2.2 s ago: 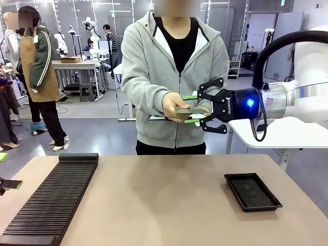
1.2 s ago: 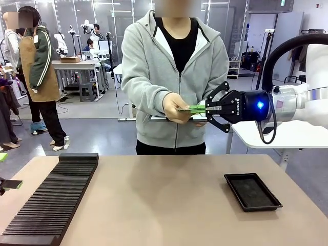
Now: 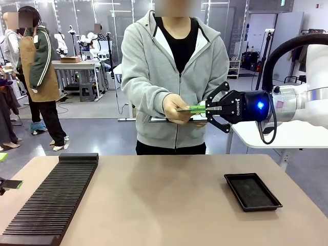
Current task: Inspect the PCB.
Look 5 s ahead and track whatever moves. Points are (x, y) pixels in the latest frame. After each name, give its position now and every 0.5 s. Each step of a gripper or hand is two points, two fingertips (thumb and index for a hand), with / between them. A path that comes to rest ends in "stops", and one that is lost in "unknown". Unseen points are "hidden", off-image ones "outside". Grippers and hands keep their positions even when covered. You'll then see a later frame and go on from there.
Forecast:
green circuit board: (193, 109) (193, 109) (196, 107) (208, 105) (225, 108) (258, 138) (264, 141) (260, 150) (257, 159) (253, 167) (251, 179)
black clipboard with paper: (180, 120) (180, 120) (180, 120) (177, 119) (174, 118) (179, 118) (179, 114) (169, 111) (160, 108) (151, 106) (145, 105)
red pen: hidden hidden hidden hidden hidden hidden hidden hidden hidden (149, 100) (142, 96)
hand on the left: (188, 108)/(191, 114) (190, 104)/(192, 114) (187, 94)/(192, 118) (180, 85)/(191, 121) (178, 84)/(190, 119) (171, 79)/(178, 100) (175, 99)/(170, 106) (167, 99)/(162, 105) (160, 100)/(154, 104) (153, 100)/(146, 103) (147, 97)/(139, 99)
hand on the right: (199, 115)/(194, 124) (199, 115)/(193, 124) (198, 114)/(193, 124) (193, 112)/(189, 123) (190, 112)/(186, 122) (193, 112)/(188, 122) (193, 109)/(188, 118) (186, 106)/(180, 114) (179, 103)/(173, 111) (173, 100)/(166, 108) (169, 98)/(162, 106)
robot's right gripper: (190, 110)/(190, 109) (190, 110)/(190, 109) (194, 107)/(194, 106) (207, 105)/(207, 104) (226, 110)/(226, 109) (260, 143)/(260, 142) (266, 147)/(266, 146) (266, 152)/(266, 151) (255, 169)/(254, 169) (253, 176)/(252, 176) (251, 189)/(251, 188)

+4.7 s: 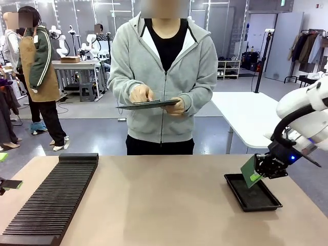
green circuit board: (253, 171) (251, 183) (249, 181) (247, 185) (249, 190) stops
black clipboard with paper: (149, 105) (142, 105) (157, 103) (159, 103) (162, 104) (161, 102) (162, 101) (163, 99) (164, 99) (166, 99) (159, 101)
red pen: (147, 99) (138, 95) (148, 78) (156, 85) (156, 80) (154, 78) (156, 76) (155, 73) (156, 75) (147, 77) (140, 73)
hand on the left: (151, 99)/(144, 101) (143, 96)/(136, 97) (153, 79)/(153, 83) (158, 84)/(160, 88) (159, 81)/(161, 85) (155, 81)/(157, 85) (158, 78)/(160, 82) (157, 76)/(160, 80) (158, 77)/(160, 82) (150, 78)/(152, 83) (132, 58)/(147, 75)
hand on the right: (171, 99)/(163, 107) (169, 97)/(160, 106) (178, 99)/(170, 107) (179, 98)/(172, 106) (180, 100)/(173, 107) (182, 98)/(174, 106) (183, 97)/(173, 105) (186, 96)/(174, 105) (187, 95)/(174, 105) (189, 95)/(175, 105) (186, 97)/(173, 106)
robot's right gripper: (253, 180)/(252, 179) (251, 193)/(250, 193) (249, 191)/(248, 191) (253, 193)/(243, 189) (260, 192)/(241, 185) (268, 188)/(247, 184) (269, 188)/(247, 184) (269, 188)/(247, 184) (269, 188)/(247, 184) (269, 187)/(247, 183) (273, 193)/(251, 189)

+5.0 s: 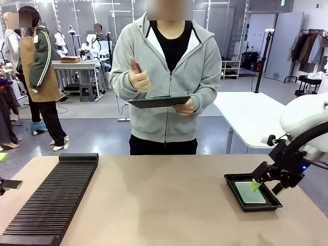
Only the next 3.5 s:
black clipboard with paper: (159, 101) (165, 102) (170, 102) (160, 105) (168, 101) (163, 103) stops
red pen: (140, 73) (154, 80) (167, 95) (158, 101) hidden hidden hidden hidden
hand on the left: (132, 58)/(147, 75) (155, 77)/(158, 86) (168, 92)/(163, 96) (158, 99)/(155, 102) (141, 94)/(136, 100) (136, 99)/(142, 110) (139, 100)/(145, 109) (140, 100)/(147, 109)
hand on the right: (186, 97)/(173, 106) (191, 97)/(177, 106) (194, 96)/(180, 106) (184, 97)/(171, 107) (188, 96)/(173, 106) (182, 99)/(171, 107) (182, 100)/(173, 107) (182, 100)/(175, 107)
robot's right gripper: (273, 193)/(251, 189) (271, 188)/(257, 172) (286, 177)/(288, 148) (294, 180)/(300, 149) stops

